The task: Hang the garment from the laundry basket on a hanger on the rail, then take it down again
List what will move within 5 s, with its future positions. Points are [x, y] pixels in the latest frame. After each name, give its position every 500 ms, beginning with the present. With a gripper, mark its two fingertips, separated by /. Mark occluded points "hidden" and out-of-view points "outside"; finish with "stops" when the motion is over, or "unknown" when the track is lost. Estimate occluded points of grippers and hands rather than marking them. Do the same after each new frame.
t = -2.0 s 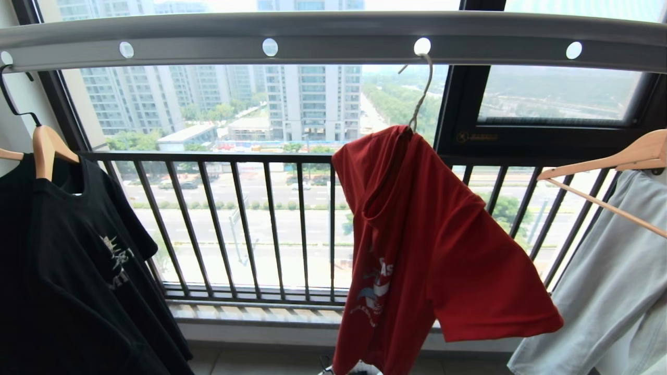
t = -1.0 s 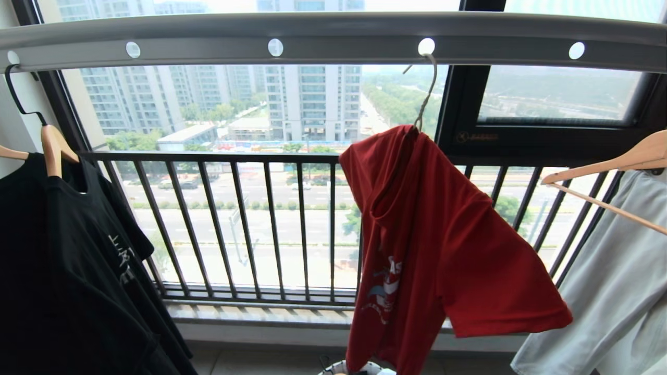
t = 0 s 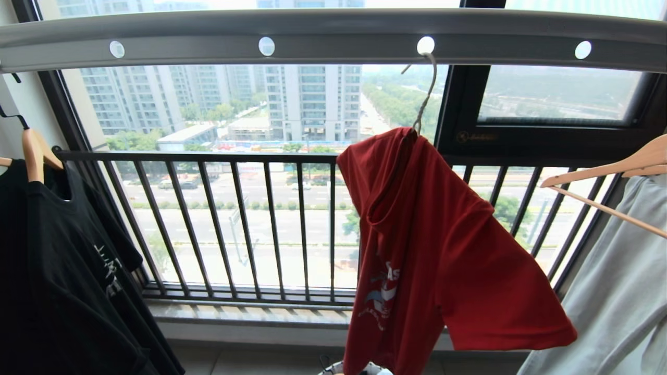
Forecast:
robot's right gripper: outside outside outside outside outside outside outside outside [581, 153]/[582, 153] [505, 146]/[505, 146] [431, 115]/[462, 107]

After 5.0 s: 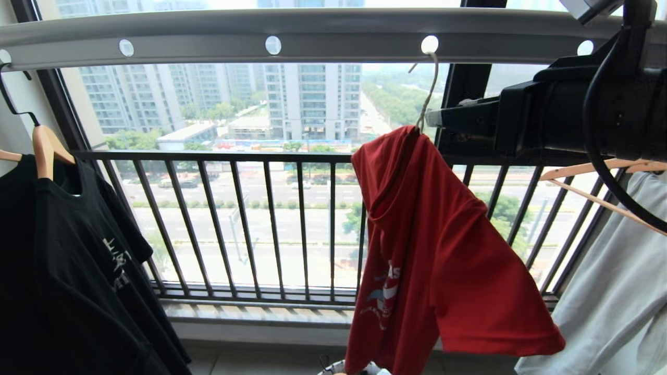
red T-shirt: [431, 259] [430, 262] [426, 262] [423, 258] [424, 254] [426, 252] [424, 252] [425, 252] [426, 251] [432, 259] [448, 264]
white wire hanger: [420, 150] [418, 152] [415, 152] [413, 150] [414, 148] [418, 147] [417, 147] [417, 145] [419, 142] [424, 143] [432, 140]
robot's right gripper: [431, 115]/[462, 107] [405, 106]/[458, 95] [393, 101]/[452, 94] [384, 111]/[445, 103] [394, 108]/[433, 101] [411, 101]/[414, 100] [411, 99]/[414, 98] [412, 96]/[415, 95] [413, 90]/[416, 89] [417, 91]/[420, 91] [426, 86]/[430, 86]

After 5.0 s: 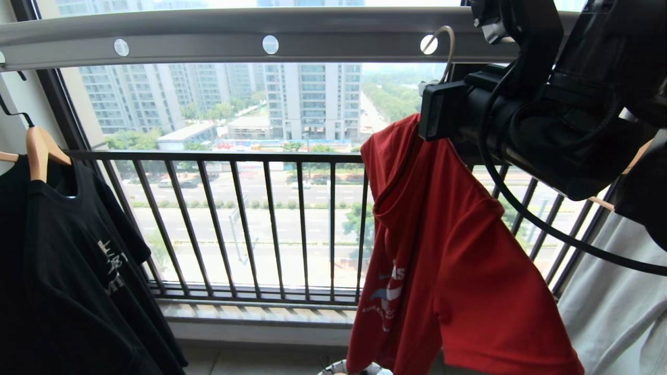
red T-shirt: [448, 264] [466, 263] [489, 277] [486, 310] [443, 333] [414, 332] [417, 323] [413, 321] stops
white wire hanger: [432, 140] [446, 131] [477, 148] [480, 210] [442, 261] [410, 266] [407, 256] [398, 253] stops
robot's left gripper: outside outside outside outside outside outside outside outside [6, 356]/[8, 357] [194, 267]/[195, 268] [303, 275]/[307, 277]
robot's right gripper: [426, 86]/[430, 86] [438, 70]/[441, 70] [469, 75]/[473, 74] [467, 147]/[470, 145] [424, 208]/[426, 205] [392, 212]/[394, 210] [391, 204]/[393, 202] [383, 204]/[385, 202] [383, 205]/[385, 203] [382, 201]/[384, 199] [378, 202]/[380, 201]

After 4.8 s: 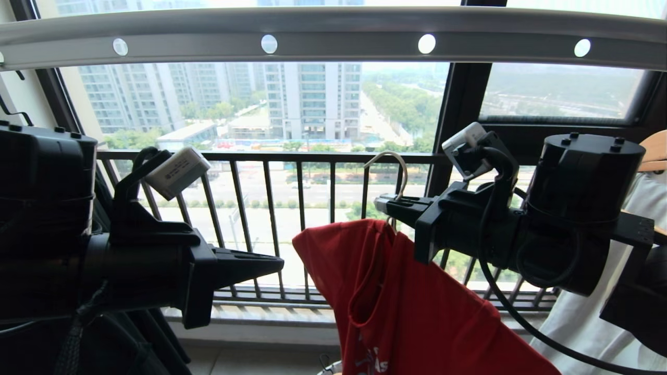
red T-shirt: [410, 319] [408, 321] [407, 321] [406, 322] [405, 322] [397, 320] [374, 313] [364, 308] [357, 300] [352, 294] [346, 289]
white wire hanger: [394, 251] [391, 253] [389, 254] [388, 254] [388, 254] [388, 254] [385, 248] [381, 243] [376, 239] [372, 238] [368, 238]
robot's left gripper: [281, 261]/[282, 262] [308, 281]/[330, 295] [316, 259]/[361, 276] [318, 270]/[369, 291] [321, 269]/[355, 283] [331, 251]/[333, 252] [282, 202]/[284, 202] [263, 214]/[264, 214] [271, 199]/[272, 198] [274, 181]/[275, 180] [266, 171]/[267, 170]

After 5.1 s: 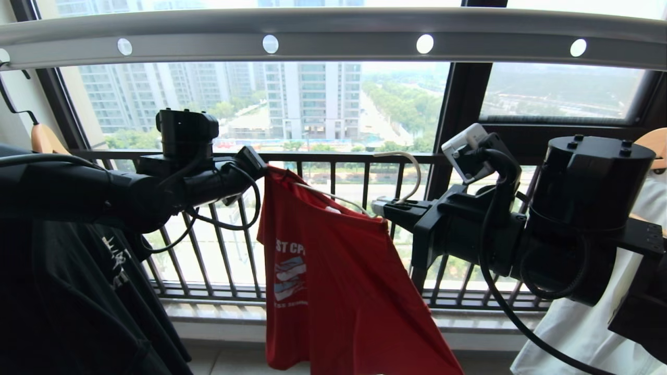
red T-shirt: [345, 289] [344, 294] [333, 296] [329, 300] [338, 314] [340, 324] [338, 333] [322, 333] [327, 335] [326, 340] [325, 343]
white wire hanger: [368, 239] [358, 246] [353, 252] [350, 251] [349, 248] [351, 236] [354, 219] [362, 210] [375, 206] [393, 208] [408, 209]
robot's left gripper: [266, 170]/[267, 169] [273, 173]/[274, 172] [271, 178]/[272, 177] [268, 185]/[269, 184] [277, 206]/[278, 205] [294, 220]/[296, 219] [305, 229]/[307, 228] [322, 247]/[324, 247] [326, 251]/[328, 250] [323, 260]/[325, 260] [321, 267]/[322, 268]
robot's right gripper: [376, 204]/[379, 202] [366, 217]/[368, 215] [361, 225]/[363, 223] [362, 222]/[365, 220] [366, 214]/[369, 213] [367, 188]/[369, 187] [366, 180]/[368, 179] [371, 163]/[374, 162] [386, 158]/[388, 157] [397, 165]/[400, 164] [417, 152]/[420, 151]

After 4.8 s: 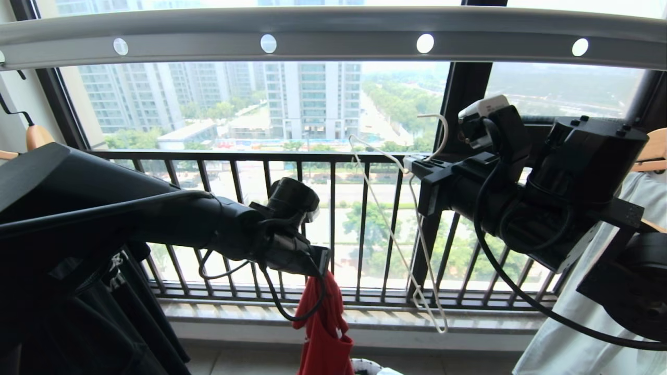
red T-shirt: [324, 343] [327, 344] [330, 346] [330, 349] [325, 360] [331, 369] stops
white wire hanger: [405, 210] [411, 206] [417, 202] [422, 198] [424, 196] [424, 197] [420, 197] [415, 195] [410, 193] [409, 181] [410, 166]
robot's left gripper: [321, 265]/[322, 266] [322, 274]/[324, 274] [327, 255]/[329, 255] [328, 278]/[330, 279] [325, 288]/[327, 289] [313, 282]/[337, 291] [300, 296]/[302, 296] [290, 267]/[292, 267] [275, 238]/[277, 239] [264, 226]/[266, 226] [259, 220]/[261, 220]
robot's right gripper: [409, 160]/[412, 159] [424, 148]/[426, 147] [428, 145]/[431, 145] [431, 144]/[434, 143] [434, 142]/[437, 141] [435, 141]/[437, 141] [429, 152]/[432, 151] [422, 158]/[425, 157] [411, 144]/[414, 142] [419, 122]/[422, 121] [428, 96]/[432, 95]

